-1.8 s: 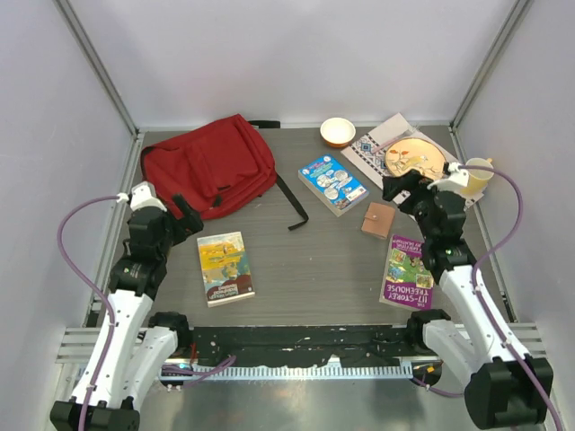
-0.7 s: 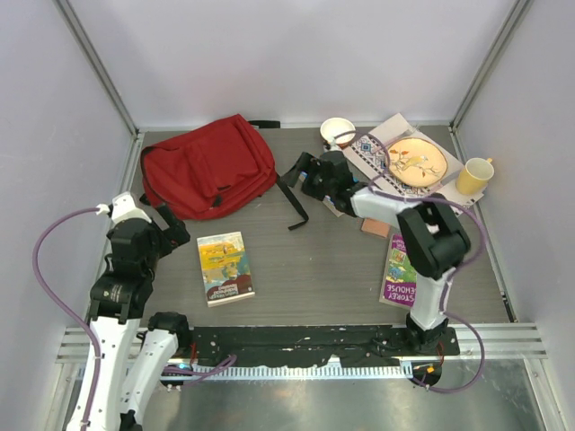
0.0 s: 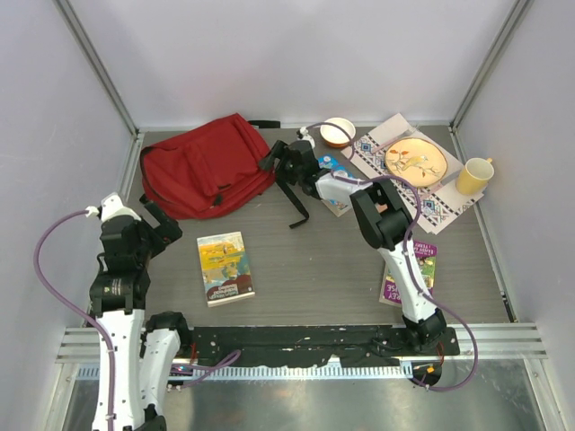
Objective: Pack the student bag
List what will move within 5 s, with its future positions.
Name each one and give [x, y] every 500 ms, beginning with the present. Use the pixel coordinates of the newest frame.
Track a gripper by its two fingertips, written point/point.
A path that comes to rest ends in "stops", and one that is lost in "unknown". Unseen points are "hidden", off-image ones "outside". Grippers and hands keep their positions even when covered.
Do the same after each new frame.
red backpack: [209, 168] [206, 168] [231, 177] [256, 186] [268, 192] [269, 193] [269, 193] stops
yellow illustrated book: [226, 268] [226, 268] [226, 268] [226, 268] [226, 268] [226, 268] [219, 268] [204, 262] [188, 255] [180, 256] [178, 256]
robot's left gripper: [146, 240]/[175, 221] [148, 240]/[177, 221] [157, 236]/[185, 220] [183, 223]/[208, 213] [213, 243]/[239, 238] [193, 238]/[222, 230] [173, 241]/[204, 231] [165, 242]/[197, 230] [162, 242]/[194, 230] [163, 242]/[194, 230] [151, 245]/[182, 231]
robot's right gripper: [258, 166]/[275, 174] [261, 171]/[265, 173] [262, 158]/[263, 158] [305, 170]/[306, 170] [319, 205]/[338, 213] [292, 246]/[312, 246] [238, 278]/[259, 276] [195, 266]/[215, 266] [195, 245]/[219, 247] [182, 248]/[203, 245] [230, 224]/[255, 223]

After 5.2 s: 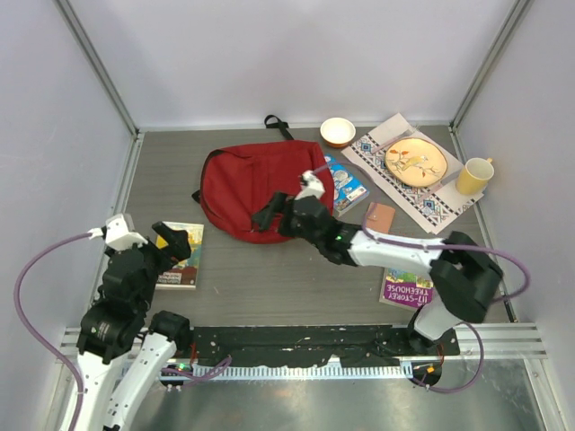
robot's left gripper: [154, 244]/[185, 230] [160, 244]/[192, 230] [165, 244]/[196, 231] [184, 245]/[215, 236] [214, 240]/[242, 233] [229, 240]/[257, 233] [240, 230]/[256, 226] [242, 235]/[255, 231] [248, 236]/[251, 236] [248, 234]/[248, 234] [242, 235]/[242, 235]
robot's right gripper: [255, 216]/[280, 221] [291, 224]/[313, 239] [298, 217]/[313, 235] [306, 225]/[306, 225] [301, 221]/[302, 221] [303, 228]/[303, 228] [303, 229]/[303, 229] [303, 229]/[303, 229] [303, 229]/[303, 229] [306, 222]/[306, 222] [318, 199]/[319, 200]

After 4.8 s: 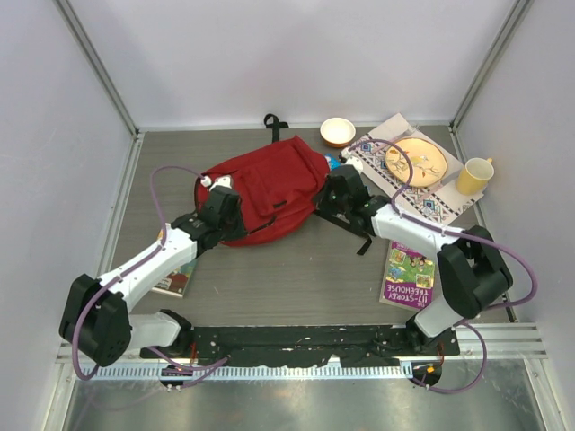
robot's left gripper: [244, 230]/[244, 230] [246, 235]/[247, 235] [251, 235]/[251, 235] [255, 236]/[255, 236] [254, 234]/[254, 234] [240, 235]/[240, 235] [241, 234]/[241, 234] [252, 242]/[252, 242] [256, 243]/[256, 243] stops
robot's right gripper: [316, 200]/[317, 200] [315, 201]/[334, 208] [290, 227]/[304, 239] [272, 233]/[282, 249] [272, 232]/[272, 233] [282, 221]/[283, 221] [290, 196]/[290, 196] [301, 203]/[314, 208] [299, 226]/[310, 235] [276, 229]/[285, 239] [274, 233]/[278, 238]

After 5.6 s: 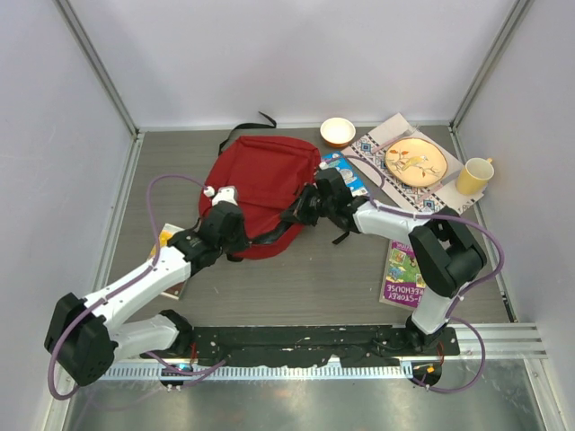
red backpack: [261, 195] [262, 198] [261, 205] [263, 207] [265, 207] [265, 207] [265, 207] [265, 207] [265, 206] [268, 205] [270, 205]
robot's left gripper: [246, 239]/[246, 239] [234, 237]/[234, 237] [241, 251]/[241, 251] [257, 256]/[257, 256] [266, 251]/[266, 251] [265, 249]/[265, 249] [265, 248]/[265, 248] [264, 248]/[264, 248] [257, 248]/[257, 248] [236, 252]/[236, 252] [241, 251]/[241, 251]
robot's right gripper: [283, 217]/[283, 217] [287, 208]/[287, 208] [280, 213]/[280, 213] [295, 202]/[312, 205] [312, 240]/[328, 250] [286, 240]/[299, 253] [292, 240]/[305, 253] [285, 247]/[298, 262] [289, 241]/[290, 242] [305, 231]/[307, 231] [305, 233]/[326, 236]

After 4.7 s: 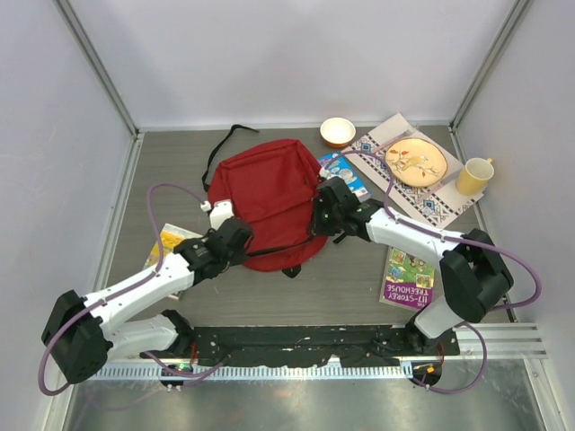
robot's left gripper: [238, 251]/[238, 251] [248, 250]/[248, 250] [250, 248]/[250, 248] [249, 250]/[249, 250] [240, 250]/[240, 250] [221, 239]/[221, 239] [211, 224]/[212, 224] [200, 216]/[216, 208] [176, 207]/[204, 191] [159, 228]/[186, 209] [158, 229]/[184, 209]
robot's right gripper: [310, 230]/[312, 230] [308, 240]/[328, 249] [280, 245]/[293, 266] [269, 238]/[276, 258] [275, 256]/[275, 257] [277, 259]/[277, 261] [274, 259]/[275, 260] [269, 261]/[270, 262] [258, 239]/[274, 250] [295, 227]/[316, 235] [304, 218]/[323, 230]

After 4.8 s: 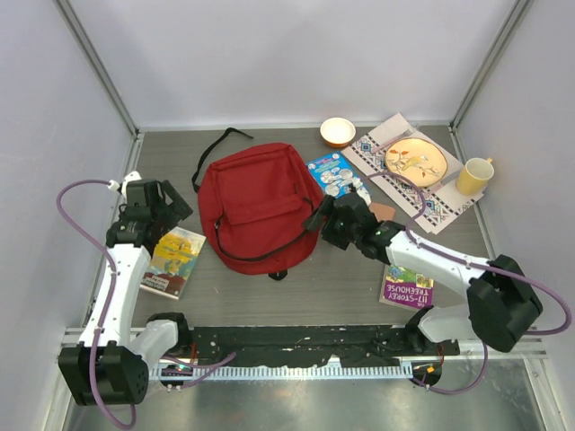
robot's left gripper: [159, 229]/[185, 209] [161, 230]/[188, 210] [176, 230]/[201, 212] [189, 225]/[215, 209] [262, 183]/[288, 173] [311, 182]/[334, 169] [330, 190]/[350, 176] [330, 188]/[350, 174] [324, 196]/[346, 184] [324, 198]/[346, 186] [332, 197]/[355, 185]
robot's right gripper: [304, 225]/[324, 236] [299, 224]/[306, 227] [295, 225]/[298, 225] [298, 214]/[321, 211] [356, 179]/[379, 188] [359, 168]/[379, 178] [357, 172]/[374, 180] [354, 175]/[371, 183] [352, 176]/[369, 184] [352, 177]/[369, 185] [354, 180]/[372, 189]

